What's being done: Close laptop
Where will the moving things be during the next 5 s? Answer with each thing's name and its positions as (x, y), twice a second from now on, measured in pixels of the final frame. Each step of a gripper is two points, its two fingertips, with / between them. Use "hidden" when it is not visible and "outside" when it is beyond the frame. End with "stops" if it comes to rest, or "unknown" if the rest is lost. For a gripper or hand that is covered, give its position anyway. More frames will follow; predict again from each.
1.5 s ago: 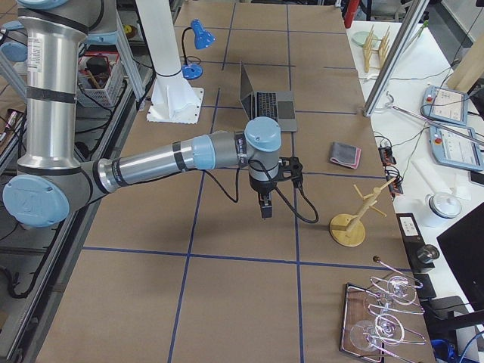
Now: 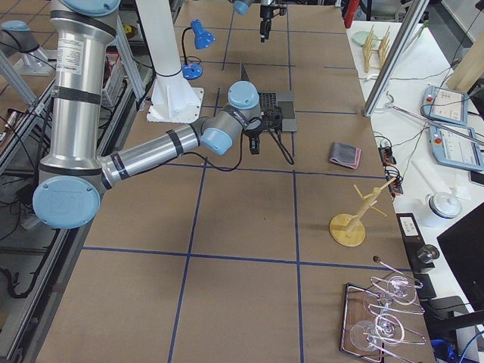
robot's left gripper: (266, 42)/(263, 44) (250, 57)/(246, 57) (240, 63)/(236, 62) (231, 62)/(229, 62) (229, 62)/(229, 62) (230, 63)/(230, 63) (234, 65)/(234, 65) (239, 66)/(239, 65) (242, 66)/(242, 66) (244, 65)/(244, 65) (252, 68)/(252, 68)
robot's right gripper: (256, 131)/(257, 151) (239, 128)/(240, 145) (227, 122)/(229, 137) (219, 118)/(220, 124) (221, 111)/(221, 111) (224, 104)/(224, 104) (225, 104)/(225, 104) (233, 101)/(233, 101) (242, 99)/(242, 99) (252, 101)/(252, 101) (263, 101)/(263, 101)

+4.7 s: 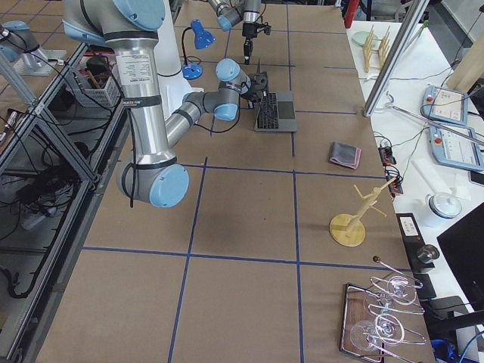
robot's left gripper: (247, 66)/(247, 66) (257, 69)/(257, 69) (267, 72)/(267, 72) (276, 77)/(276, 77) (283, 85)/(283, 85) (286, 89)/(286, 89) (289, 80)/(290, 82) (295, 58)/(295, 63) (295, 26)/(292, 33) outside/(285, 5) outside
robot's right gripper: (257, 101)/(257, 101) (267, 100)/(267, 100) (272, 104)/(272, 104) (277, 111)/(277, 111) (282, 119)/(282, 119) (284, 124)/(284, 124) (291, 122)/(290, 128) (301, 137)/(301, 153) (304, 176)/(308, 196) (292, 208)/(300, 231) (272, 230)/(278, 257)

